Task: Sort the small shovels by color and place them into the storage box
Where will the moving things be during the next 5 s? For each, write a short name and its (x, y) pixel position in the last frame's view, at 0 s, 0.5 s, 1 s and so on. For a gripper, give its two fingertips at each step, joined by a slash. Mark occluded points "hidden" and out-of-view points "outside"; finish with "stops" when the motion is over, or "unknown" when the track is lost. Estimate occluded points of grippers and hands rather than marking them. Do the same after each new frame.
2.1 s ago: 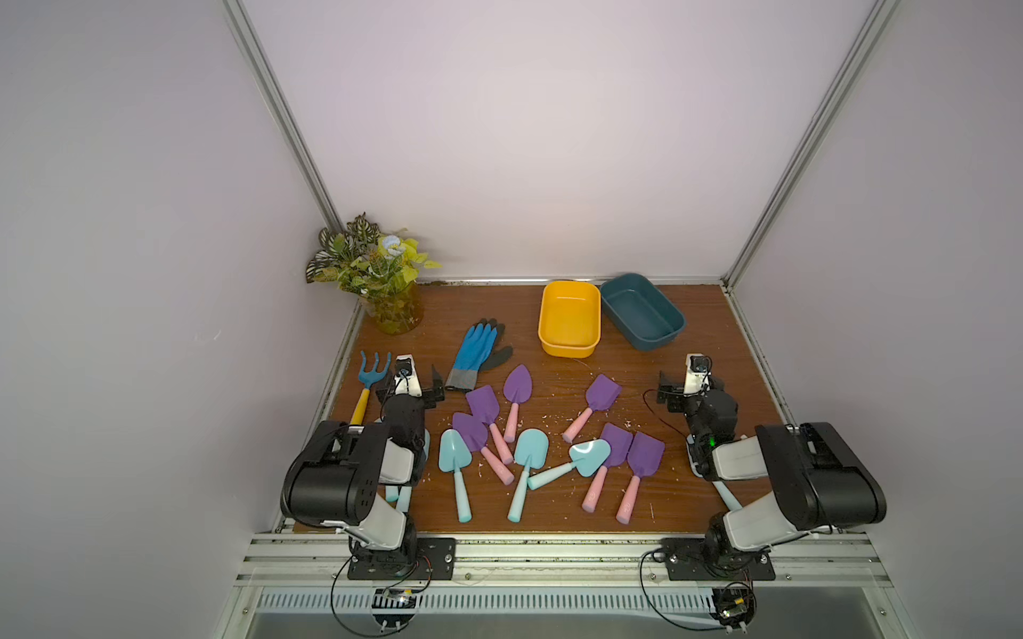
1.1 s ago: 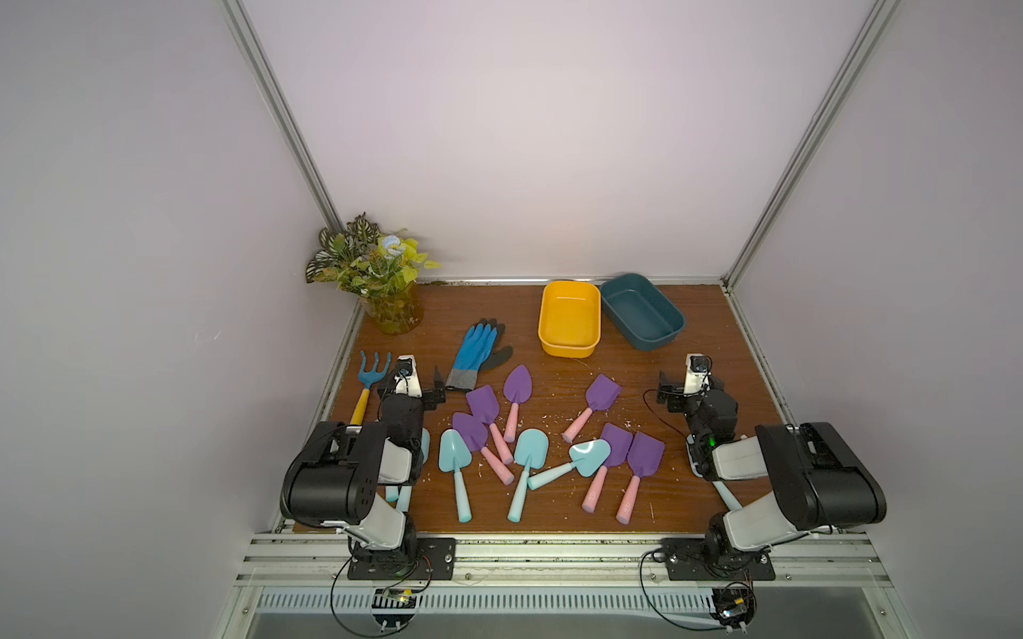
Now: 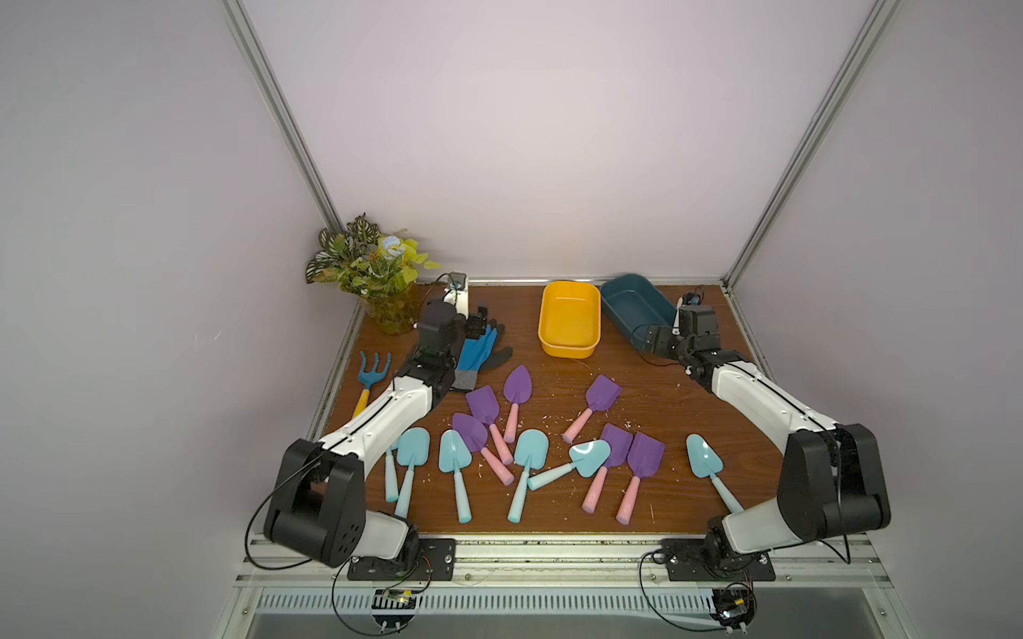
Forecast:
yellow storage box: (569, 318) (569, 318) (569, 318) (569, 318) (561, 318) (551, 321) (545, 329) (541, 336) stops
robot's left gripper: (447, 295)/(480, 299) (514, 268)/(536, 270) (531, 307)/(549, 308) (534, 314)/(546, 314) (535, 314)/(537, 315) (522, 318)/(524, 318) (516, 328)/(517, 328) (511, 336)/(513, 336) (503, 332)/(524, 333) (484, 319)/(510, 318) (464, 327)/(490, 324)
robot's right gripper: (651, 330)/(688, 338) (646, 327)/(681, 333) (653, 328)/(689, 336) (655, 330)/(690, 338) (659, 332)/(695, 341) (660, 332)/(695, 341) (657, 329)/(691, 338) (655, 330)/(690, 340) (657, 310)/(691, 322) (670, 289)/(701, 301) (660, 304)/(688, 311)

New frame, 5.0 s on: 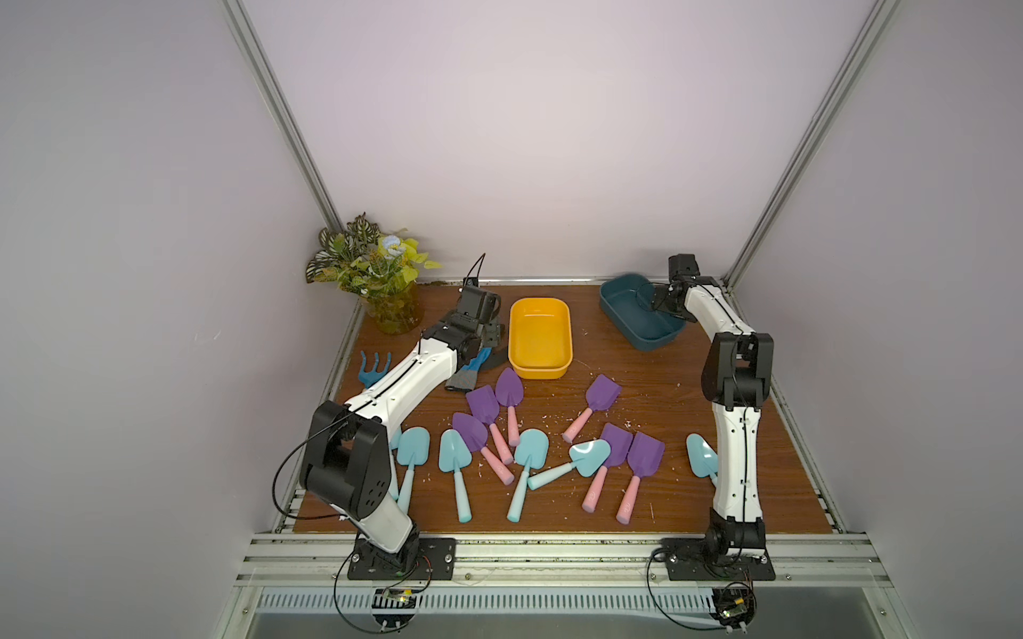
dark teal storage box: (643, 312) (640, 308) (636, 305) (614, 322) (610, 331) (606, 335) stops
robot's left gripper: (464, 327)/(490, 324) (463, 326)/(489, 324) (464, 327)/(490, 325) (462, 336)/(489, 334) (458, 336)/(484, 334) (455, 335)/(482, 332) (453, 335)/(481, 333) (452, 334)/(480, 332) (440, 338)/(471, 335) (423, 393)/(453, 387) (440, 453)/(466, 444)
robot's right gripper: (660, 304)/(688, 311) (662, 306)/(678, 309) (663, 324)/(667, 324) (641, 339)/(643, 339) (635, 350)/(638, 350) (633, 354)/(636, 354) (634, 359)/(636, 359) (633, 361)/(637, 362) (634, 348)/(651, 351) (644, 336)/(662, 340) (644, 349)/(663, 352)

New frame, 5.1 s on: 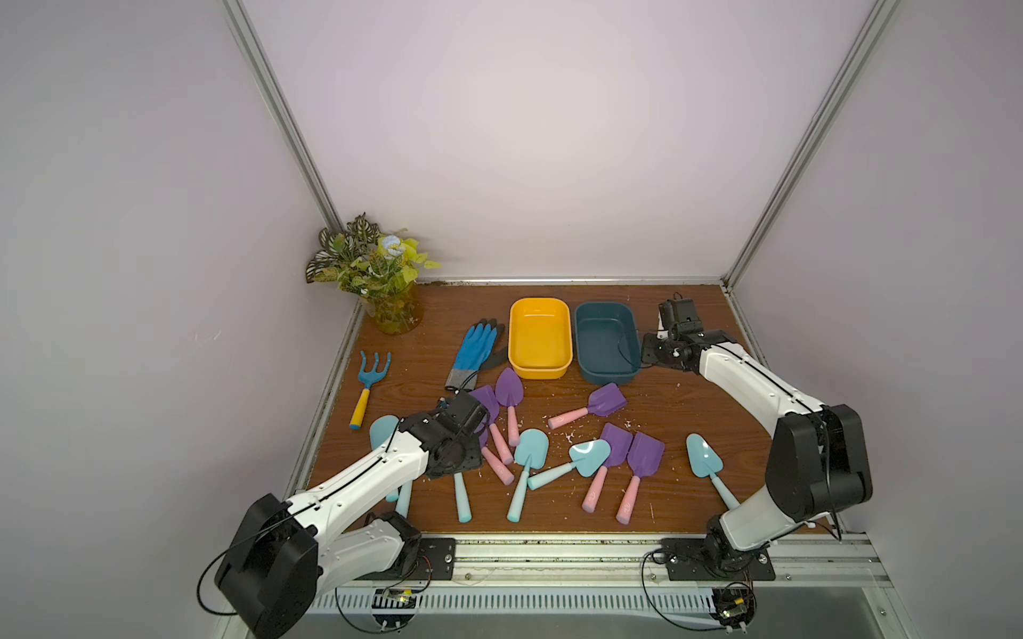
light blue shovel: (457, 470) (457, 470) (456, 470) (454, 471) (457, 462) (473, 405) (494, 327) (529, 297) (531, 316) (532, 331) (532, 336)
robot's left gripper: (447, 463)/(474, 454) (445, 488)/(473, 477) (442, 501)/(468, 491) (449, 498)/(462, 494) (454, 491)/(464, 487) (463, 448)/(472, 444) (488, 351)/(497, 350) (523, 315)/(531, 315) (527, 332)/(535, 333) (526, 346)/(534, 347) (525, 350)/(533, 350)

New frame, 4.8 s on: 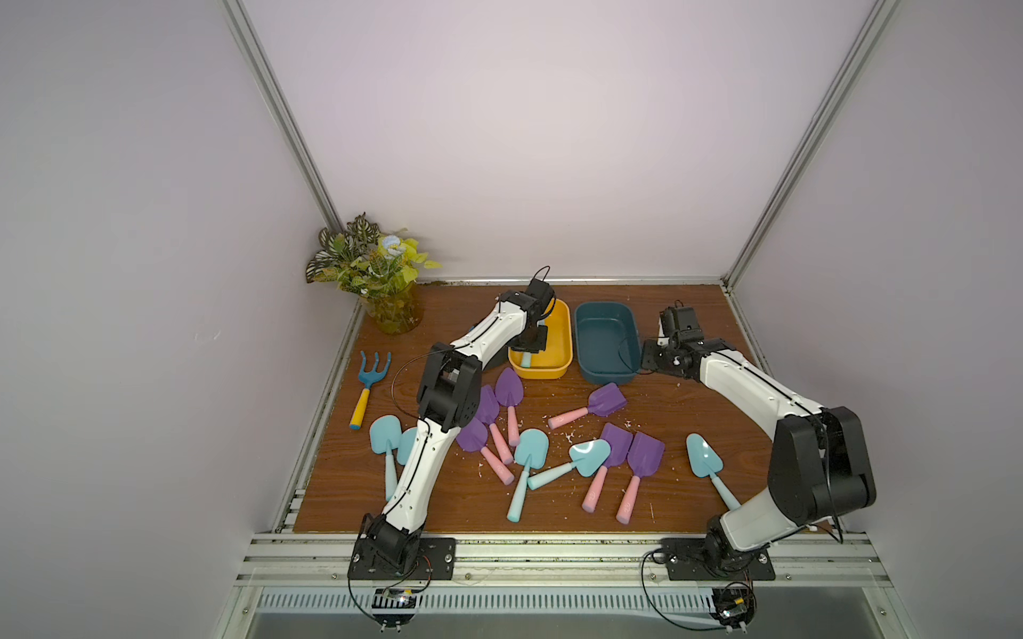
robot's left gripper: (526, 349)/(533, 349) (525, 350)/(533, 350) (524, 351)/(534, 351) (521, 353)/(536, 354) (523, 311)/(544, 310) (479, 329)/(503, 329) (448, 360)/(475, 360) (427, 371)/(455, 367) stops
robot's right gripper: (644, 355)/(662, 359) (645, 355)/(664, 359) (647, 355)/(665, 360) (649, 364)/(667, 368) (652, 361)/(671, 366) (655, 380)/(672, 387) (641, 421)/(659, 431) (639, 459)/(657, 472) (625, 479)/(644, 492) (616, 486)/(635, 499) (622, 497)/(638, 509)

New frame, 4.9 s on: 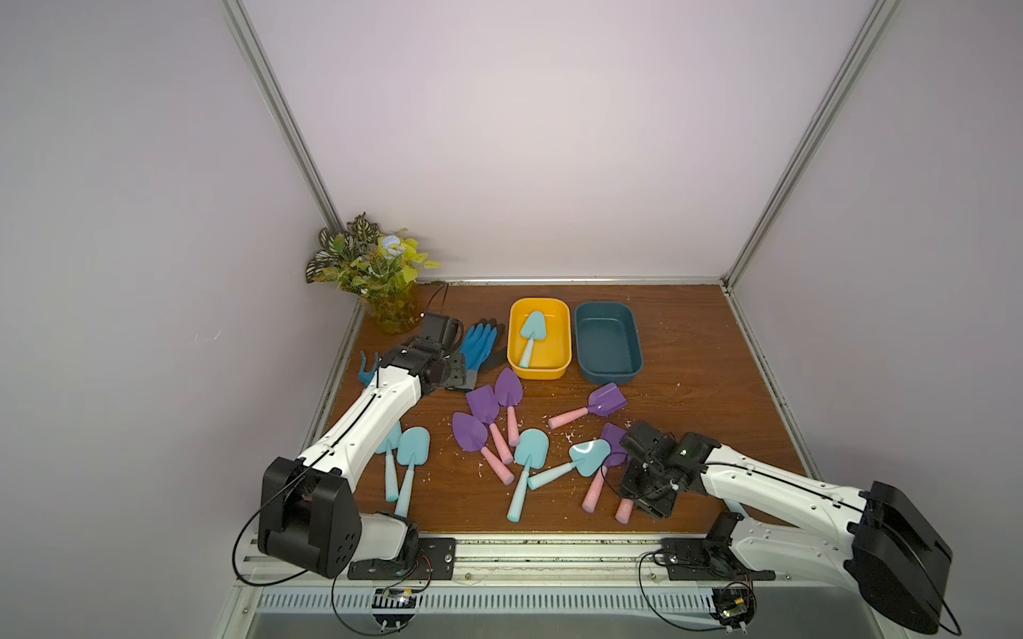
purple square shovel: (641, 473) (653, 451) (665, 430) (634, 362) (607, 324) (603, 323) (611, 331) stops
robot's left gripper: (429, 372)/(457, 369) (430, 374)/(458, 371) (433, 364)/(460, 360) (434, 364)/(460, 359) (444, 363)/(470, 358) (446, 362)/(473, 359) (437, 358)/(465, 354) (434, 360)/(462, 356) (434, 354)/(463, 350) stops
robot's right gripper: (620, 494)/(637, 506) (630, 499)/(639, 507) (640, 454)/(650, 461) (625, 364)/(635, 366) (605, 352)/(614, 352) (595, 346)/(604, 346) (610, 346)/(619, 346) (616, 349)/(625, 349) (614, 355)/(622, 354) (609, 349)/(624, 349) (623, 309)/(641, 310)

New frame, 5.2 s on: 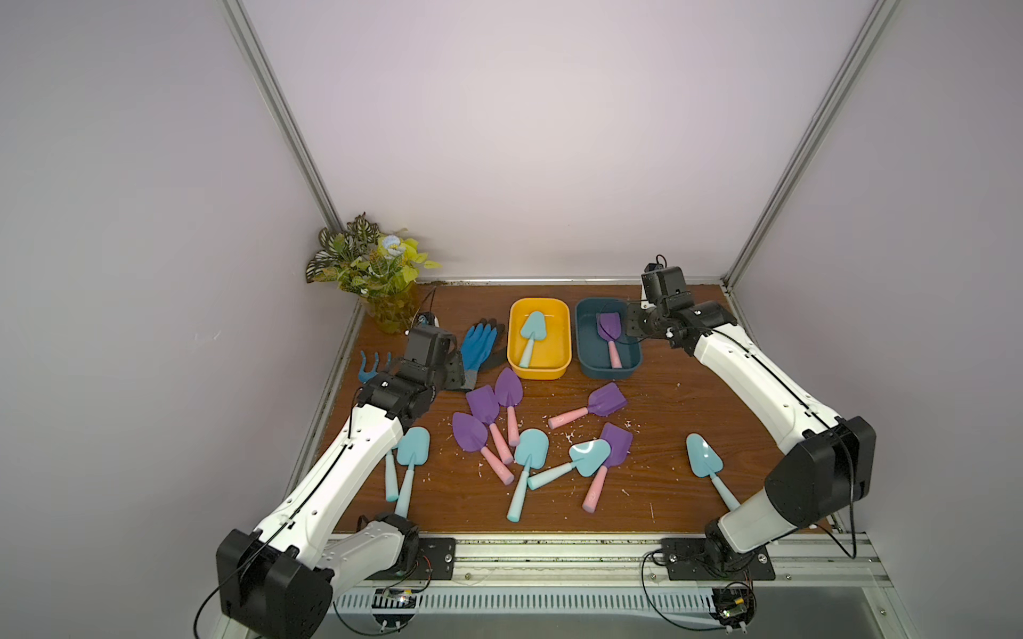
robot's left gripper: (428, 363)/(457, 358) (416, 407)/(445, 399) (441, 436)/(466, 429) (453, 458)/(476, 448) (464, 458)/(485, 447) (470, 461)/(491, 449) (473, 461)/(491, 451) (473, 464)/(489, 456) (475, 470)/(491, 461) (480, 474)/(495, 468) (482, 475)/(491, 471)
robot's right gripper: (629, 316)/(648, 317) (624, 344)/(642, 345) (621, 353)/(639, 354) stops

